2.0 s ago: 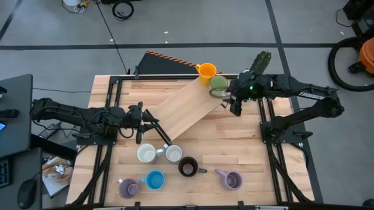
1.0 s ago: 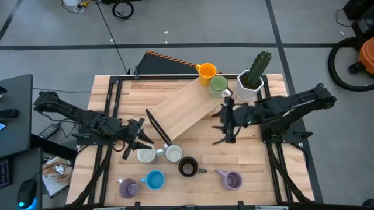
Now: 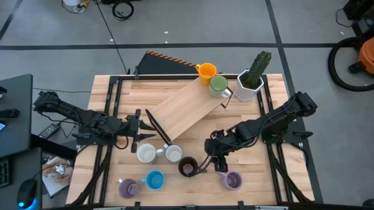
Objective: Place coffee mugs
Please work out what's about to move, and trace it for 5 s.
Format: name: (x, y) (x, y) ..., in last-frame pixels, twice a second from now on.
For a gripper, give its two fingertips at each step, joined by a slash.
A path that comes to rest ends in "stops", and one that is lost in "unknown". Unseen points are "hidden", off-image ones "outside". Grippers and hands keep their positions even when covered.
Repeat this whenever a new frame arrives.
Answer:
light purple ribbed mug: (231, 180) (231, 180) (231, 180) (231, 180) (231, 180) (232, 175) (228, 156) (219, 135) (210, 112) (207, 104) (205, 102)
robot's left gripper: (157, 130)/(156, 134) (158, 121)/(158, 125) (158, 114)/(159, 118) stops
robot's right gripper: (210, 162)/(210, 153) (217, 167)/(219, 160) (217, 172)/(220, 164) (219, 175)/(222, 167) (221, 177)/(224, 169) (224, 173)/(225, 171) (226, 155)/(227, 153) (207, 136)/(207, 134) (199, 112)/(199, 110) (195, 105)/(195, 103) (194, 104)/(194, 102)

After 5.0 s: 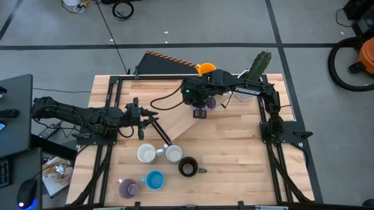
light purple ribbed mug: (205, 102) (202, 101) (198, 101) stops
robot's left gripper: (158, 114)/(159, 118) (158, 114)/(159, 118) (158, 114)/(159, 118) (162, 116)/(163, 120) (164, 114)/(164, 118) (174, 109)/(174, 113) (180, 105)/(181, 114) (180, 102)/(181, 110) (184, 101)/(185, 109) (182, 92)/(184, 100) (180, 85)/(183, 92)
robot's right gripper: (194, 104)/(194, 102) (191, 103)/(191, 101) (188, 104)/(188, 99) (187, 104)/(187, 98) (187, 104)/(187, 98) (202, 106)/(202, 99) (210, 120)/(211, 113) (210, 131)/(211, 124) (213, 133)/(214, 127) (212, 134)/(213, 128) (209, 135)/(210, 128)

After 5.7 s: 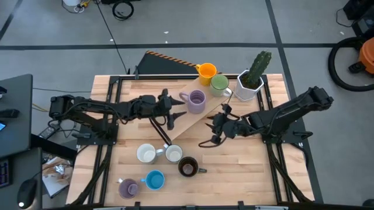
light purple ribbed mug: (195, 101) (195, 101) (193, 96) (193, 95) (193, 94) (194, 94) (194, 92) stops
robot's left gripper: (185, 104)/(187, 112) (184, 100)/(186, 108) (183, 89)/(186, 96) (183, 88)/(185, 95) (185, 95)/(186, 103) (186, 94)/(188, 101) (185, 92)/(188, 100) (184, 90)/(187, 98) (180, 94)/(183, 102) (176, 84)/(179, 91) (177, 78)/(181, 86)
robot's right gripper: (205, 123)/(207, 118) (197, 115)/(200, 109) (196, 109)/(199, 104) (196, 107)/(199, 102) (194, 112)/(196, 107) (195, 111)/(197, 105) (195, 103)/(198, 98) (195, 103)/(198, 98) (198, 113)/(201, 108) (204, 119)/(206, 113) (205, 122)/(208, 116)

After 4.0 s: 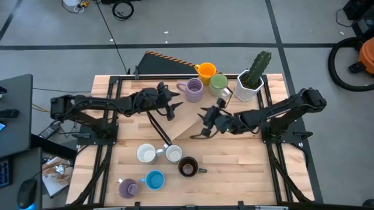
robot's left gripper: (180, 94)/(183, 102) (176, 84)/(179, 91) (177, 78)/(181, 86) (177, 74)/(181, 82) (180, 87)/(183, 95) (181, 92)/(184, 100) (183, 93)/(185, 100) (186, 98)/(189, 105) (187, 97)/(192, 106) (188, 92)/(194, 101) (185, 89)/(191, 99)
robot's right gripper: (198, 113)/(201, 108) (204, 119)/(206, 113) (205, 122)/(208, 116) (206, 122)/(208, 116) (211, 120)/(213, 114) (209, 110)/(211, 105) (209, 106)/(211, 100) (210, 108)/(212, 103) (212, 109)/(214, 104) (213, 112)/(215, 107) (213, 113)/(215, 107)

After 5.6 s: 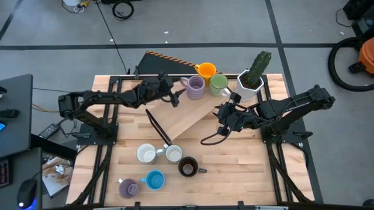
robot's left gripper: (181, 80)/(186, 89) (177, 72)/(183, 80) (176, 74)/(182, 83) (176, 73)/(182, 82) (174, 68)/(181, 77) (175, 70)/(181, 79) (176, 69)/(182, 77) (175, 71)/(181, 80) (181, 99)/(183, 110) (183, 97)/(184, 108) (185, 107)/(186, 119)
robot's right gripper: (213, 113)/(215, 107) (212, 113)/(214, 107) (212, 113)/(214, 107) (212, 113)/(214, 107) (211, 113)/(213, 107) (211, 113)/(213, 108) (211, 114)/(213, 108) (211, 114)/(213, 108) (215, 116)/(218, 111) (221, 114)/(223, 109) (218, 105)/(220, 99)

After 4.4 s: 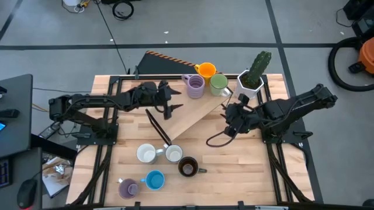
robot's left gripper: (181, 95)/(183, 106) (186, 106)/(186, 117) (180, 99)/(182, 111) (179, 99)/(181, 110) (179, 99)/(181, 110) (179, 99)/(181, 110) (179, 99)/(181, 110) (179, 99)/(181, 110) (179, 99)/(181, 110) (179, 99)/(181, 110) (180, 103)/(181, 114)
robot's right gripper: (220, 114)/(223, 109) (220, 107)/(222, 102) (214, 89)/(215, 83) (212, 82)/(211, 75) (213, 80)/(211, 72) (212, 80)/(209, 73) (213, 83)/(209, 77) (214, 85)/(211, 79) (215, 85)/(212, 79) (216, 83)/(213, 77) (219, 80)/(216, 73)

